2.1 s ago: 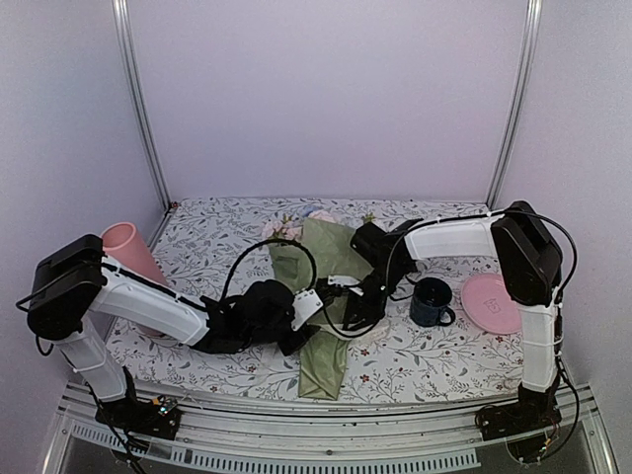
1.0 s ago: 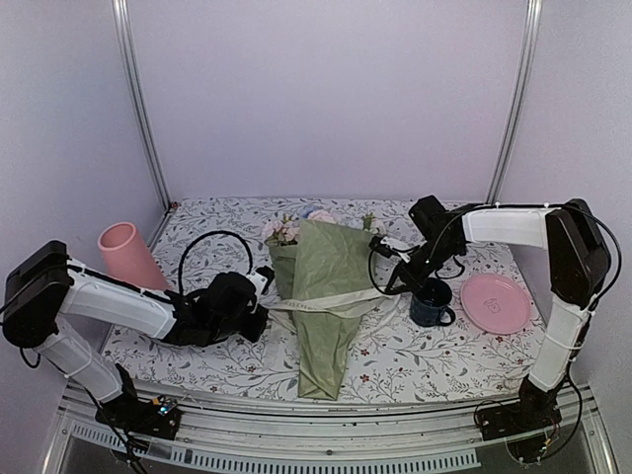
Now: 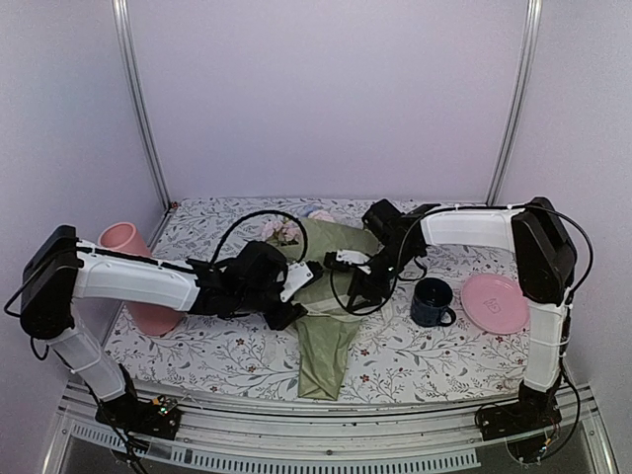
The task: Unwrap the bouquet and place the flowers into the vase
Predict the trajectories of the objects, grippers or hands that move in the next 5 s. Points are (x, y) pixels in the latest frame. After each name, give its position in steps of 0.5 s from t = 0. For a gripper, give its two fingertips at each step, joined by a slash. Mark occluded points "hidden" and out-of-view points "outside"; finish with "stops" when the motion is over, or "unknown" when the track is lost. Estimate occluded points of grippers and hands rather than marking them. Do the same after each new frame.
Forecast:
cream ribbon: (334, 310) (331, 313) (330, 311) (329, 304) (328, 294) (335, 294) (341, 297) (346, 295) (345, 295) (343, 293) (341, 291)
robot's left gripper: (292, 292)/(305, 312) (290, 310)/(294, 317) (284, 309)/(284, 309) (282, 305)/(283, 305) (278, 307)/(278, 307) (249, 296)/(249, 296) (228, 300)/(241, 302) (334, 278)/(345, 296) (337, 296)/(343, 313) (324, 313)/(324, 313) (291, 290)/(291, 290)
robot's right gripper: (350, 307)/(352, 294) (339, 312)/(341, 297) (331, 303)/(333, 287) (313, 287)/(313, 287) (349, 254)/(349, 254) (417, 246)/(417, 246) (433, 254)/(440, 251) (395, 253)/(399, 245) (373, 275)/(375, 265) (366, 294)/(367, 282) (367, 288)/(367, 288)

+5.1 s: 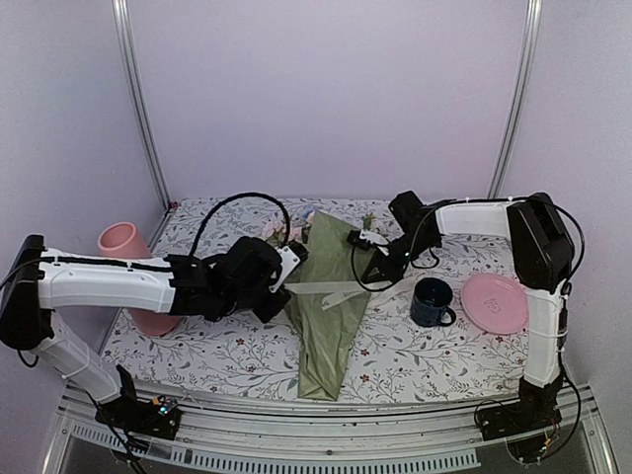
cream ribbon: (341, 290) (322, 268) (300, 286) (293, 299) (297, 303) (308, 298) stops
green and peach wrapping paper: (324, 298) (324, 298) (324, 298) (324, 298) (324, 298) (324, 298) (324, 298) (324, 298) (324, 298) (326, 302) (341, 306)
robot's left gripper: (280, 287)/(280, 287) (243, 261)/(243, 261) (219, 272)/(219, 272) (192, 283)/(192, 283) (196, 285)/(200, 286) (206, 269)/(219, 272) (236, 248)/(270, 267) (250, 253)/(283, 271) (276, 233)/(290, 243) (349, 295)/(349, 295) (382, 341)/(382, 341)
robot's right gripper: (367, 280)/(367, 280) (372, 250)/(374, 245) (390, 273)/(395, 261) (380, 288)/(385, 273) (385, 273)/(385, 273) (435, 208)/(445, 203) (447, 197)/(460, 192) (444, 221)/(453, 212) (441, 227)/(449, 217) (438, 237)/(445, 228) (437, 237)/(445, 228)

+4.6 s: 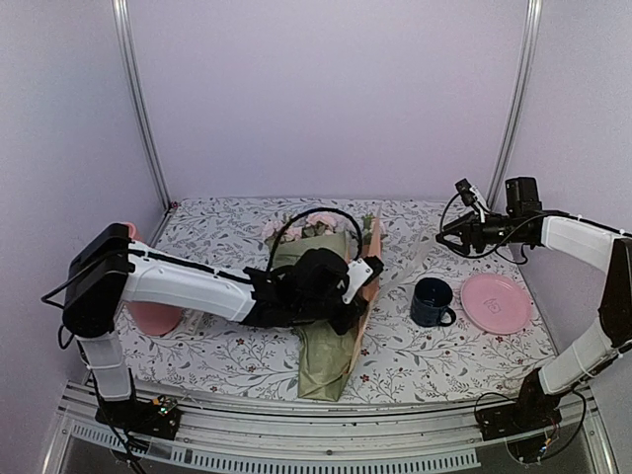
green and peach wrapping paper: (327, 303) (346, 306) (345, 307) (344, 307) (344, 307) (349, 308) (353, 309) (350, 312) (339, 314) (334, 314) (331, 317)
robot's left gripper: (365, 304)/(365, 304) (381, 348)/(381, 348) (358, 294)/(376, 314) (346, 290)/(372, 298) (337, 303)/(337, 303) (324, 289)/(351, 291) (337, 285)/(337, 285) (256, 294)/(256, 294) (224, 316)/(224, 316) (209, 280)/(226, 283) (314, 260)/(317, 261)
robot's right gripper: (438, 238)/(445, 229) (437, 237)/(445, 229) (437, 238)/(445, 229) (438, 238)/(445, 228) (439, 237)/(446, 227) (441, 235)/(449, 224) (441, 235)/(450, 223) (433, 243)/(441, 233) (405, 265)/(410, 252) (397, 272)/(401, 256) (398, 273)/(403, 257)

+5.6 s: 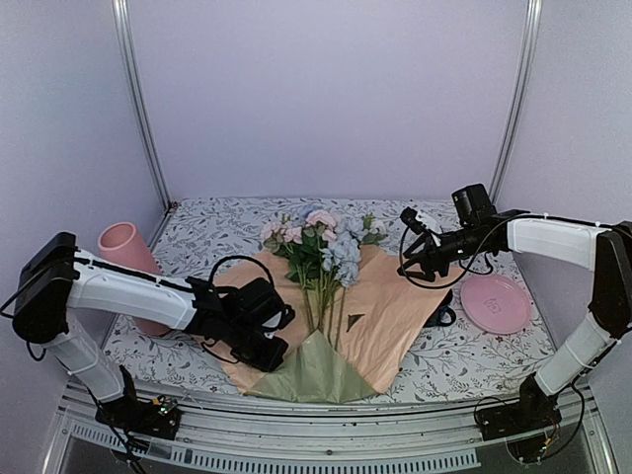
green and peach wrapping paper: (328, 320) (325, 321) (322, 321) (322, 321) (320, 325) (320, 328) (320, 326) (319, 329) stops
robot's left gripper: (282, 367)/(282, 367) (274, 375)/(274, 375) (286, 315)/(286, 315) (305, 338)/(305, 338) (313, 411)/(313, 411) (302, 405)/(302, 405) (270, 314)/(270, 314) (282, 314)/(283, 314) (299, 308)/(304, 308) (301, 313)/(311, 311) (308, 312)/(309, 312)
robot's right gripper: (399, 272)/(405, 256) (397, 274)/(402, 259) (395, 276)/(400, 261) (395, 277)/(399, 261) (386, 283)/(389, 267) (352, 346)/(348, 329) (346, 403)/(341, 389) (338, 417)/(334, 406) (361, 316)/(361, 303) (366, 303)/(368, 289) (366, 304)/(367, 289)

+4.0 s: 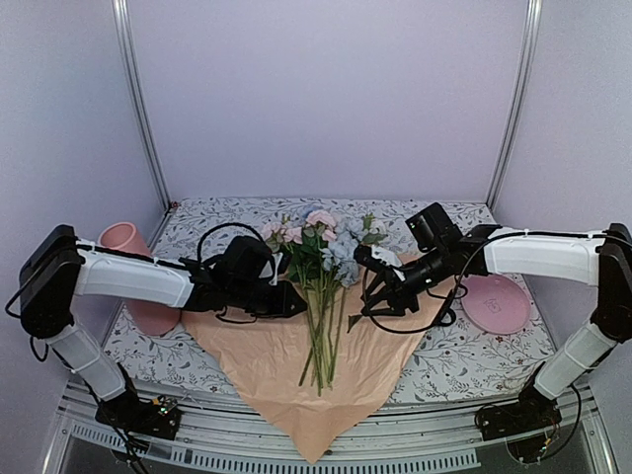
pink flower stem with bud: (299, 275) (298, 270) (298, 266) (304, 231) (313, 184) (313, 192) (313, 200) (311, 206) (309, 211) (289, 182) (264, 141)
robot's left gripper: (301, 307)/(306, 307) (301, 314)/(311, 311) (308, 311)/(309, 311) (312, 273)/(313, 273) (334, 233)/(334, 233) (333, 233)/(341, 232) (314, 210)/(325, 208) (315, 209)/(325, 205) (311, 222)/(324, 215) (325, 216)/(326, 215) (294, 174)/(295, 173)
robot's right gripper: (363, 313)/(363, 300) (366, 303)/(368, 289) (366, 304)/(367, 289) (361, 299)/(363, 282) (346, 296)/(342, 292) (345, 301)/(345, 301) (346, 308)/(346, 307) (346, 310)/(346, 310) (346, 310)/(346, 310) (346, 310)/(346, 310) (367, 276)/(365, 270)

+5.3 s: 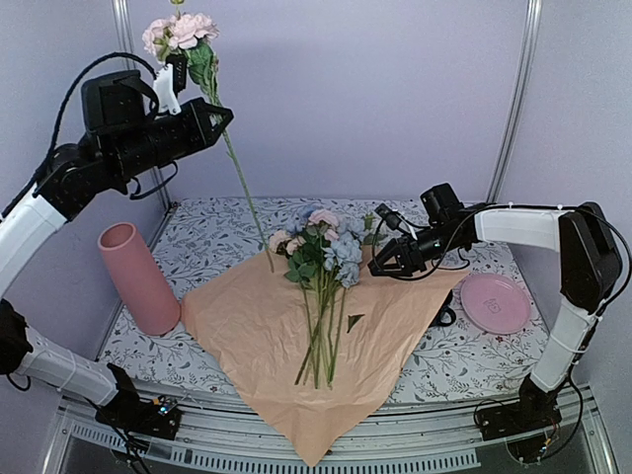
pink flower stem with bud: (209, 97) (133, 73) (69, 66) (65, 76) (90, 98) (109, 163) (116, 191) (118, 204) stops
robot's left gripper: (228, 117)/(230, 116) (147, 83)/(149, 82) (77, 79)/(79, 78) (78, 92)/(81, 91) (99, 116)/(101, 116) (121, 183)/(123, 183) (113, 214)/(134, 207) (116, 220)/(135, 210) (187, 200)/(201, 197) (266, 234)/(278, 233) (306, 275)/(312, 274)
robot's right gripper: (372, 273)/(370, 267) (371, 275)/(370, 270) (371, 277)/(370, 273) (372, 278)/(370, 273) (371, 279)/(370, 275) (371, 283)/(369, 279) (371, 283)/(369, 279) (371, 283)/(369, 280) (371, 283)/(369, 280) (370, 273)/(370, 270) (356, 275)/(357, 273)

